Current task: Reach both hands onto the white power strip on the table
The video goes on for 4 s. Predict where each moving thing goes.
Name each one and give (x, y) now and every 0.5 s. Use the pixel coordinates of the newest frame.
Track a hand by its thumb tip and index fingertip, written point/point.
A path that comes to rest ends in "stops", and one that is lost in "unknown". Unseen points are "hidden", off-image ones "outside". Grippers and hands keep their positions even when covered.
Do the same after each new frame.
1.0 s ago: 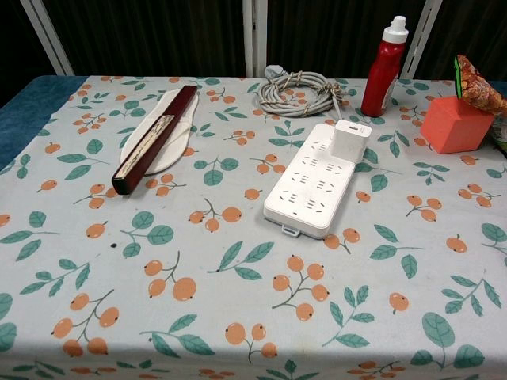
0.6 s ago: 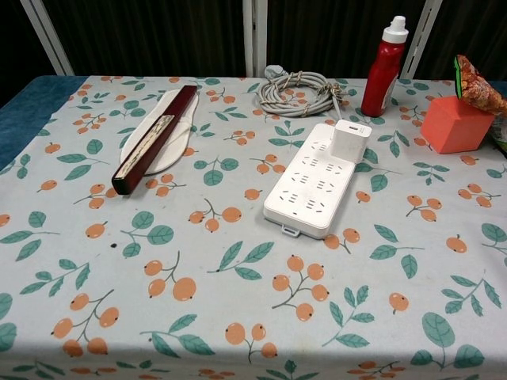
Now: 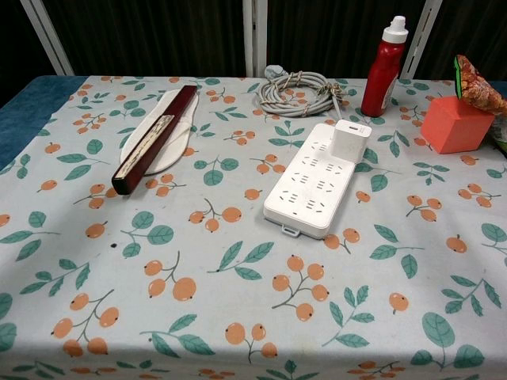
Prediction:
white charger block: (350, 142) (350, 142) (350, 142) (350, 142) (350, 142) (351, 142) (356, 141) (359, 139) (380, 124)
left robot hand: outside (199, 242)/(281, 173) (248, 254)/(322, 200) (258, 259)/(325, 202) (261, 259)/(325, 200) (259, 259)/(323, 199) (258, 258)/(323, 199) (260, 256)/(322, 198) (246, 234)/(312, 173)
right robot hand: outside (391, 128)/(364, 93) (355, 150)/(334, 123) (350, 152)/(332, 134) (348, 150)/(330, 141) (346, 150)/(330, 142) (353, 148)/(335, 139) (355, 146)/(337, 137) (376, 128)/(356, 121)

